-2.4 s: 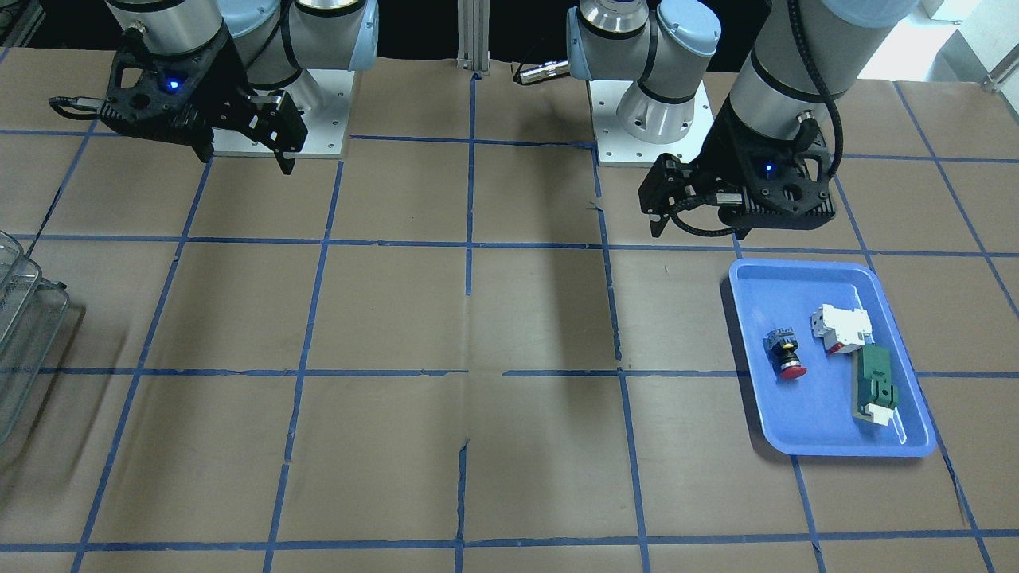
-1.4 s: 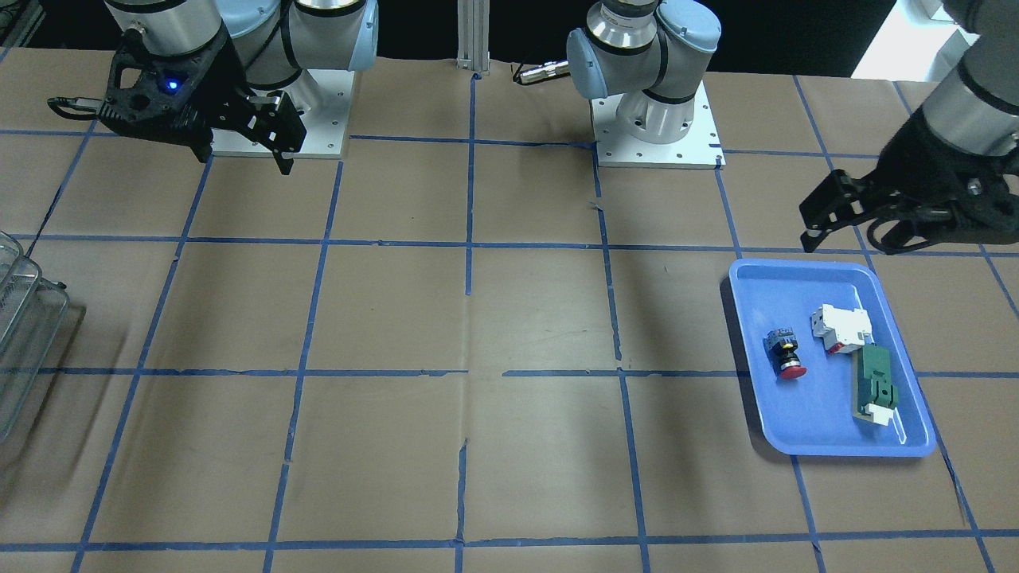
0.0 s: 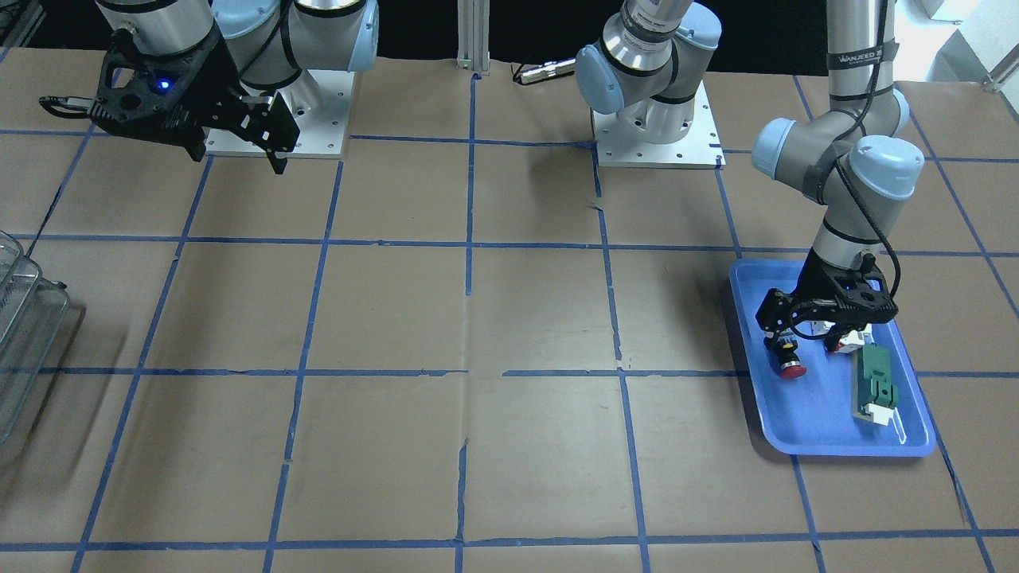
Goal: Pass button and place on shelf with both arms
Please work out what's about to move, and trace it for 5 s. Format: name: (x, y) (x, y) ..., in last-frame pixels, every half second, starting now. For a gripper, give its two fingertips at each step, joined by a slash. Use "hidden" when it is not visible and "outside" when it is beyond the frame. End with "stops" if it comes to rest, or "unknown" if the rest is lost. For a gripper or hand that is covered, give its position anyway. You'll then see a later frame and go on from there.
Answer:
red push button: (787, 353) (787, 353) (790, 355) (794, 356) (812, 380) (737, 373) (645, 361) (536, 314) (462, 250) (417, 217) (396, 200)
robot's left gripper: (824, 350)/(769, 349) (818, 343)/(767, 344) (801, 342)/(762, 342) (796, 347)/(777, 347) (820, 369)/(799, 367) (788, 386)/(764, 376) (676, 367)/(656, 349) (556, 327)/(545, 305) (476, 264)/(470, 241) (428, 236)/(425, 214) (417, 223)/(415, 201)
robot's right gripper: (279, 169)/(204, 157) (278, 171)/(203, 159) (278, 170)/(203, 158) (278, 170)/(204, 157) (278, 171)/(204, 159) (237, 185)/(176, 156) (237, 189)/(203, 159) (275, 186)/(269, 156) (271, 228)/(287, 177) (260, 240)/(287, 180) (277, 211)/(304, 154)

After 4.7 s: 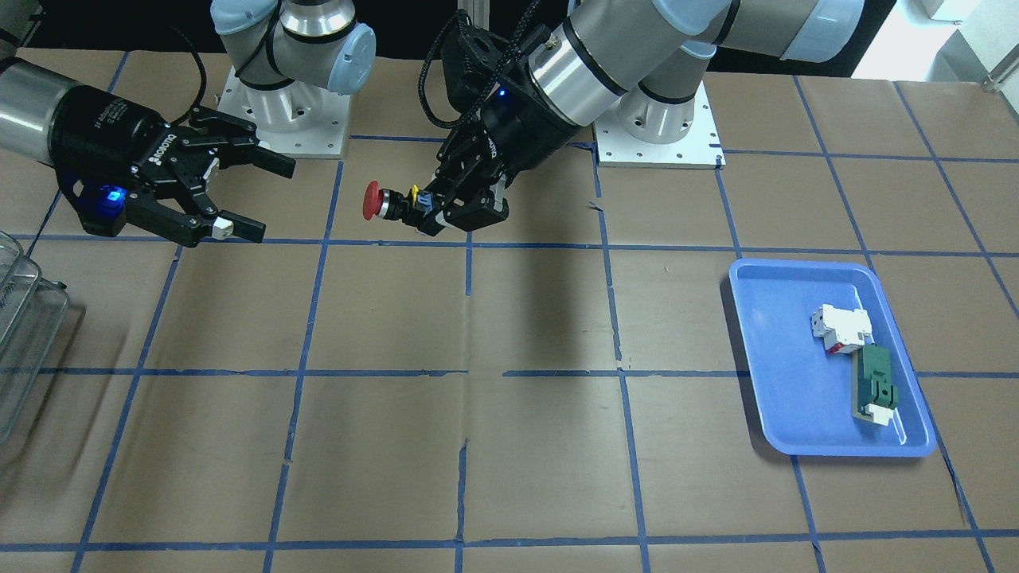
robot's left gripper: (421, 230)/(419, 208) (416, 221)/(414, 200) (416, 221)/(414, 199) (416, 221)/(414, 200) (416, 222)/(414, 200) (416, 221)/(414, 200) (416, 222)/(414, 200) (416, 222)/(414, 200) (415, 220)/(413, 198) (416, 220)/(413, 196) (428, 231)/(420, 171)
robot's right gripper: (266, 231)/(294, 171) (296, 196)/(320, 142) (333, 189)/(349, 135) (357, 185)/(367, 133) (353, 223)/(368, 164) (363, 225)/(377, 165) (382, 221)/(393, 160) (396, 214)/(403, 162) (404, 203)/(408, 173) (403, 202)/(407, 175) (396, 205)/(400, 180)

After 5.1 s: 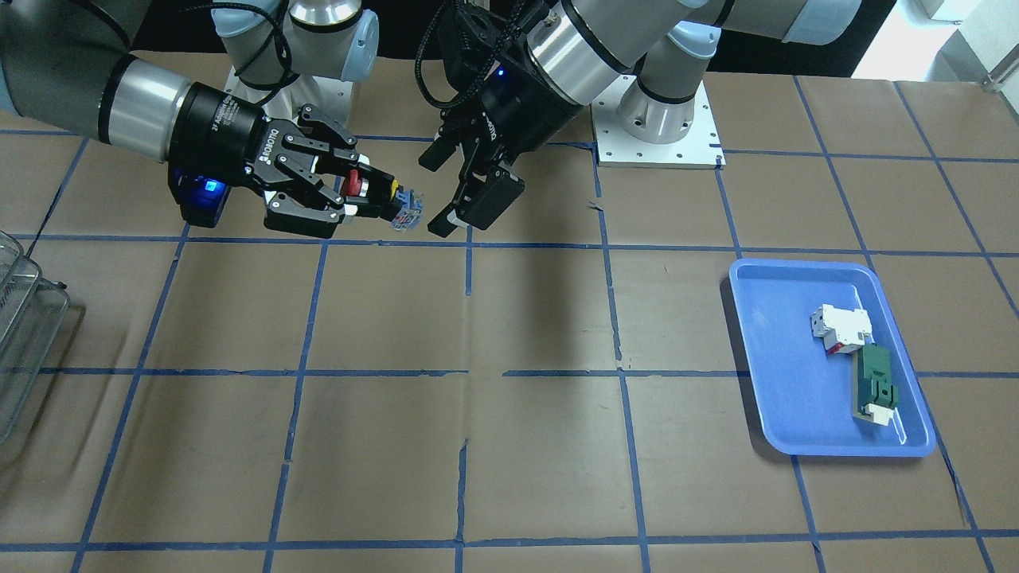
red push button: (384, 197) (291, 229) (229, 250) hidden hidden hidden hidden hidden hidden hidden hidden
robot's left gripper: (434, 233)/(425, 172) (513, 255)/(492, 193) (645, 275)/(599, 220) (737, 277)/(670, 236) (775, 260)/(698, 237) (771, 249)/(694, 236) (773, 248)/(696, 236) (773, 248)/(696, 235) (774, 244)/(696, 232) (768, 242)/(692, 237) (757, 238)/(683, 240)
robot's right gripper: (386, 212)/(391, 187) (303, 250)/(310, 229) (192, 258)/(186, 244) (28, 262)/(11, 251) outside outside outside outside outside (151, 212)/(86, 193) (259, 176)/(186, 165)

